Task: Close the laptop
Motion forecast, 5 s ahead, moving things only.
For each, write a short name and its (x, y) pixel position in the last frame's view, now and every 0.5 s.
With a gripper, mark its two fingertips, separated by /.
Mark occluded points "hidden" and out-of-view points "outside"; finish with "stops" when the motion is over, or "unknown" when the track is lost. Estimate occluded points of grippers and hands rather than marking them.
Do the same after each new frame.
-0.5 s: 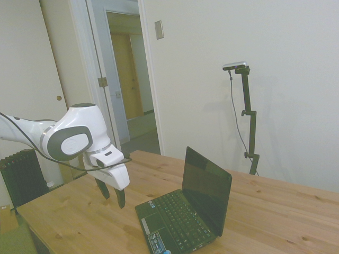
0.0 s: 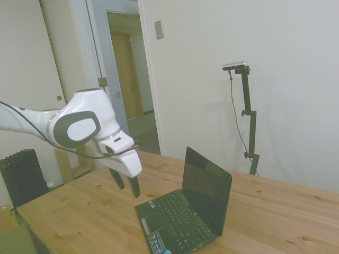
black laptop: (188, 207) (188, 207) (188, 207) (188, 207) (188, 207) (188, 207) (188, 207) (188, 207) (185, 210) (180, 214) (175, 219)
gripper: (136, 196)/(122, 189) (174, 155)/(160, 149) (225, 146)/(207, 139) (245, 163)/(227, 153) (227, 170)/(213, 160) (218, 177)/(206, 165) (220, 179)/(210, 168) (217, 177)/(213, 173) (213, 174)/(213, 174) (187, 170)/(187, 170) (162, 188)/(162, 188)

